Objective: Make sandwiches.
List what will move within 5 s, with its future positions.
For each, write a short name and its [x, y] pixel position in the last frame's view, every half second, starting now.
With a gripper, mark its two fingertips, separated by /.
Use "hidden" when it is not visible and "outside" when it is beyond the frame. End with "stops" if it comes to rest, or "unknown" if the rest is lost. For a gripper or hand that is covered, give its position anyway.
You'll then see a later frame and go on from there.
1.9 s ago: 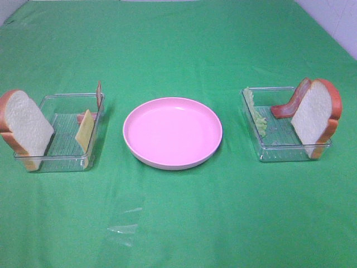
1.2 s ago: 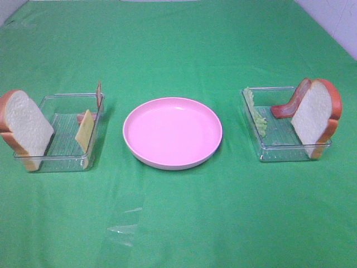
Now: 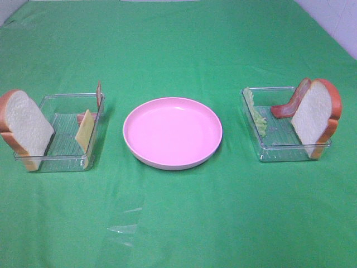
white bread slice: [316, 116] [316, 116] [316, 116] [316, 116] [316, 116] [316, 116] [316, 116] [316, 116] [316, 116] [314, 117] [307, 102]
right gripper: outside [329, 99]/[356, 102] [316, 70]/[356, 69] [320, 76]/[356, 76] [325, 81]/[356, 82] [326, 86]/[356, 87] [315, 96]/[349, 99] [304, 107]/[342, 111] [306, 108]/[340, 110] [314, 110]/[334, 105] [310, 94]/[329, 91]

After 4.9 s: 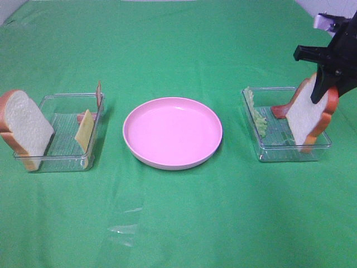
white bread slice: [311, 111] [274, 51] [180, 74] [169, 107] [170, 118] [178, 124] [180, 128] [182, 133] stops
green lettuce leaf: [255, 113] [255, 113] [255, 113] [255, 113] [255, 113] [255, 113] [255, 113] [255, 113] [255, 113] [255, 113] [255, 99]
right gripper: [314, 103]/[333, 99] [283, 40]/[302, 43] [186, 65]/[204, 69] [176, 99]/[192, 104] [174, 107]/[193, 114] [171, 104]/[205, 121] [203, 89]/[240, 98] [236, 74]/[275, 75] [244, 83]/[280, 81] [241, 104]/[272, 100] [246, 92]/[266, 89]

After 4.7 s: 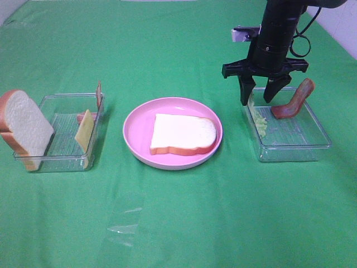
green lettuce leaf: [255, 113] [254, 87] [252, 62] [249, 40] [215, 65] [181, 90] [159, 112] [171, 123] [181, 131] stops
right gripper: [244, 106]/[267, 102] [248, 79]/[265, 77] [251, 53]/[263, 51] [252, 31]/[258, 29] [218, 55]/[224, 55] [184, 80]/[190, 80] [164, 101]/[169, 102] [183, 113]/[187, 113] [181, 109]/[206, 110] [200, 75]/[238, 75] [258, 50]/[301, 52]

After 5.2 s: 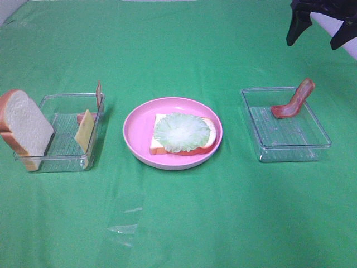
bacon strip: [295, 102] [295, 102] [295, 102] [295, 102] [295, 102] [293, 81] [291, 60] [284, 43] [206, 82] [152, 98] [144, 106]
right gripper: [289, 45]/[334, 49] [293, 68]/[336, 73] [294, 76]/[328, 80] [295, 84]/[319, 86] [295, 91]/[310, 93] [296, 65]/[307, 67] [296, 40]/[304, 42] [292, 18]/[296, 21] [217, 57]/[222, 61] [161, 77]/[166, 80] [153, 91]/[157, 94]

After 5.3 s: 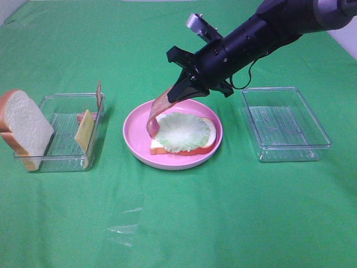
bacon strip: [158, 111] [194, 126] [194, 128] [197, 128] stops
right gripper: [168, 100]/[172, 102] [210, 117]/[214, 118] [204, 118]/[214, 119] [205, 81]/[245, 79] [289, 63]/[337, 62] [330, 86]/[356, 86] outside outside outside outside outside

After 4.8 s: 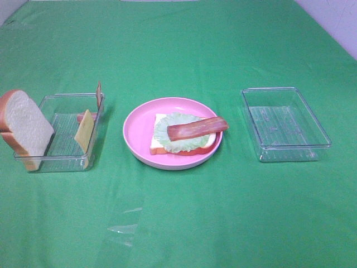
left gripper: outside outside outside outside [7, 22]/[45, 22] [55, 74]/[104, 75] [67, 83]/[110, 86] [77, 90]/[112, 93] [84, 95]/[113, 99] [86, 95]/[109, 98] [94, 81]/[104, 82]

